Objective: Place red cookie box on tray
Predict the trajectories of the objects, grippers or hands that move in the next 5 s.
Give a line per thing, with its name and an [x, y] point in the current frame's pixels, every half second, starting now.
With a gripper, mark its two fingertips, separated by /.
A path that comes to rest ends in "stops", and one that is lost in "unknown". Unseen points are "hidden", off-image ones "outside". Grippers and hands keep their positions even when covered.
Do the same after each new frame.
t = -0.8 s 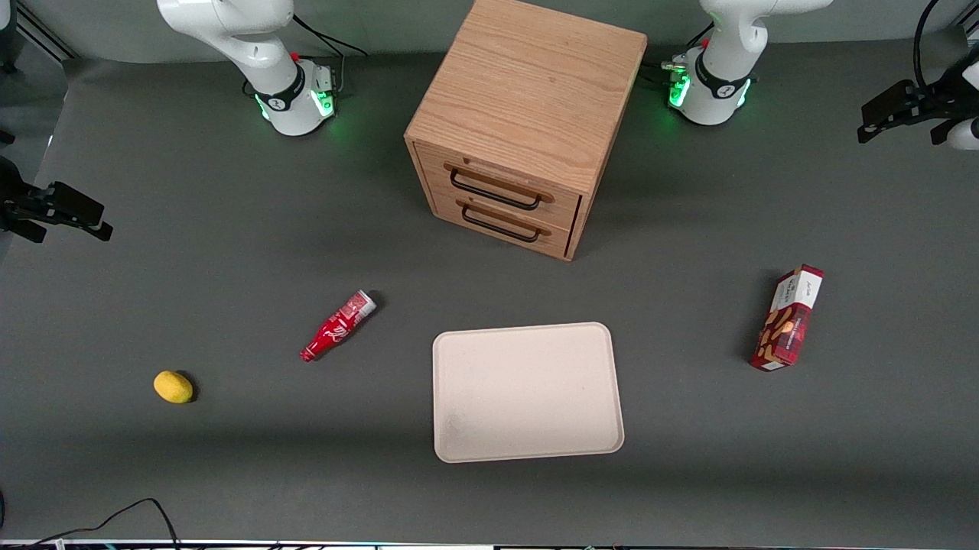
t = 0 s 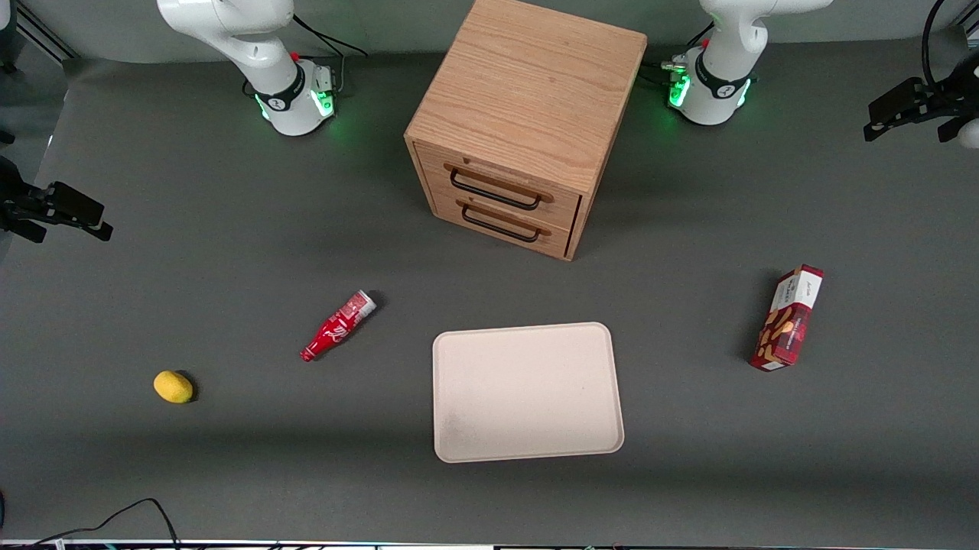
red cookie box: [786, 318] [786, 318] [786, 318] [786, 318] [786, 318] [786, 318] [789, 317] [824, 312] [836, 273] [739, 268] [649, 334]
gripper: [867, 136]/[936, 136] [882, 140]/[953, 143] [891, 205]/[953, 224] [828, 282]/[874, 302] [792, 299]/[835, 317] [770, 309]/[804, 324] [780, 315]/[792, 319] [811, 311]/[823, 316] [836, 269]/[852, 272] [724, 259]/[739, 259] [619, 335]/[633, 333]

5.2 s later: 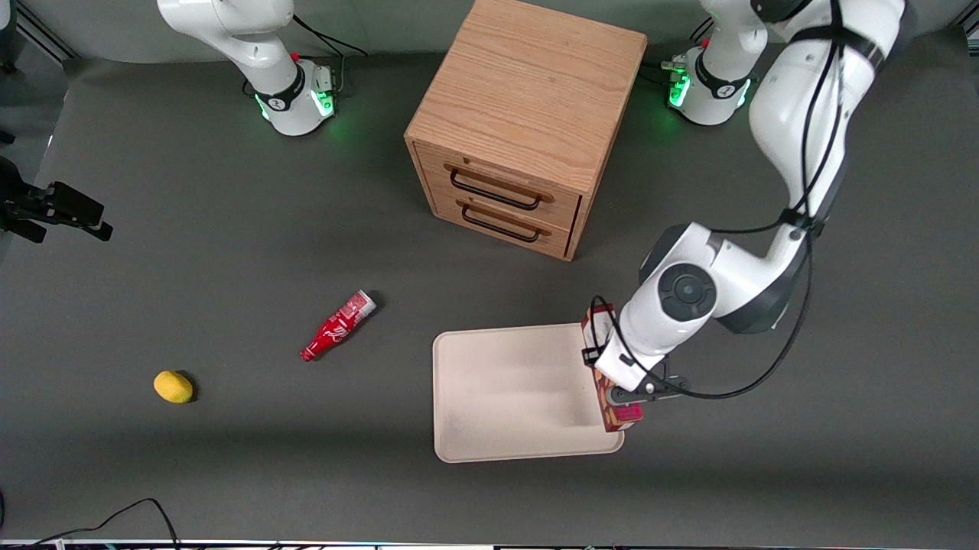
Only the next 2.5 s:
gripper: [602, 365]/[615, 363] [599, 376]/[611, 375] [586, 375]/[624, 371] [596, 368]/[642, 360] [709, 295]/[768, 290] [842, 199]/[909, 199]

